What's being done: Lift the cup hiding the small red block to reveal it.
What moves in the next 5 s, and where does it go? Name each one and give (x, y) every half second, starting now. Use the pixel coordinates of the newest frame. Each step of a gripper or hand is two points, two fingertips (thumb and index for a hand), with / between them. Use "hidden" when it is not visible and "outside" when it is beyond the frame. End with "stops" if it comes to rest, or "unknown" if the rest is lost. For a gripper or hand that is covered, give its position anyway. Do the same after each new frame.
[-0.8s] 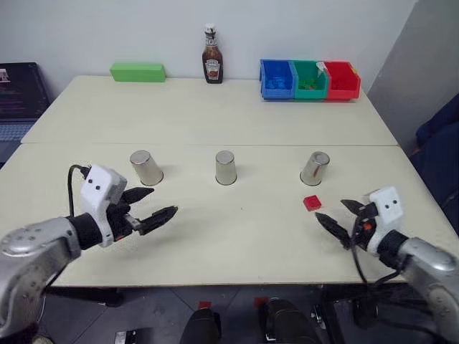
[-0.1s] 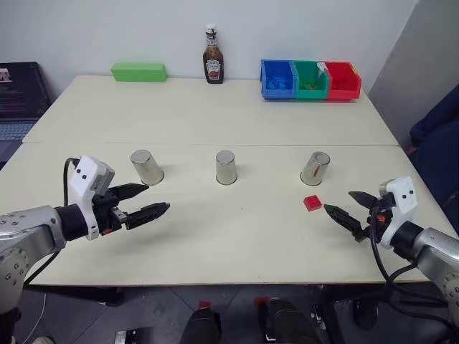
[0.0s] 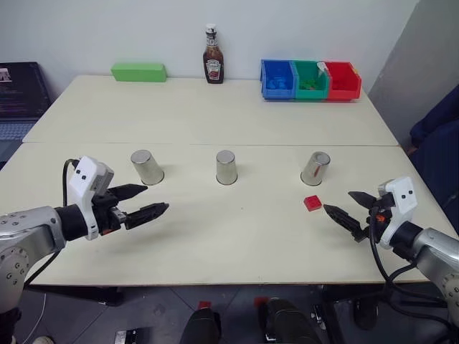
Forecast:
steel cup: (315, 168) (315, 168) (316, 166) (314, 197) (304, 179) (293, 162) hidden (210, 166) stops
steel cup: (226, 168) (226, 168) (226, 168) (226, 168) (242, 179) (259, 190) (283, 196) (316, 185) (328, 181) stops
left gripper: (148, 187)/(169, 205) (147, 184)/(168, 202) (144, 183)/(164, 201) (141, 182)/(161, 200) (140, 181)/(161, 199) (140, 180)/(161, 199) (141, 179)/(161, 198) (142, 177)/(162, 196) (142, 177)/(162, 195) (142, 178)/(163, 197) (157, 174)/(178, 189)
hand on the left: outside (394, 133)/(391, 138) (335, 124)/(332, 132) (321, 130)/(318, 138) (304, 150)/(295, 164) (287, 171)/(272, 190) (298, 181)/(274, 202) (361, 158)/(318, 183) (395, 123)/(355, 141) (406, 148)/(393, 152) (411, 157)/(408, 156)
hand on the right: outside (427, 149)/(415, 149) (325, 148)/(311, 153) (321, 181)/(307, 188) (310, 167)/(296, 175) (300, 153)/(286, 161) (283, 142)/(270, 150) (276, 130)/(260, 138) outside outside outside

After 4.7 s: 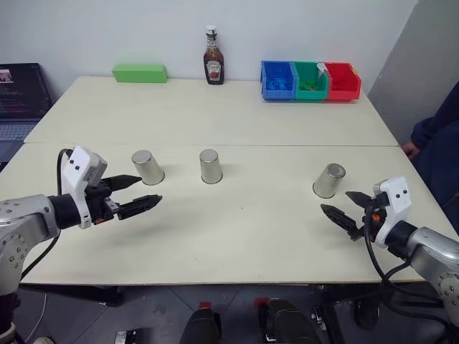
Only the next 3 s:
steel cup: (210, 166) (212, 167) (214, 167) (210, 169) (181, 177) (182, 190) (179, 191)
left gripper: (142, 178)/(163, 197) (167, 171)/(188, 184) (191, 164)/(214, 171) (199, 161)/(223, 163) (168, 168)/(196, 170) (171, 181)/(199, 182) (153, 189)/(179, 204)
right gripper: (321, 205)/(345, 193) (314, 204)/(336, 186) (307, 203)/(327, 180) (302, 201)/(321, 176) (297, 201)/(315, 178) (294, 200)/(313, 176) (306, 219)/(324, 197)

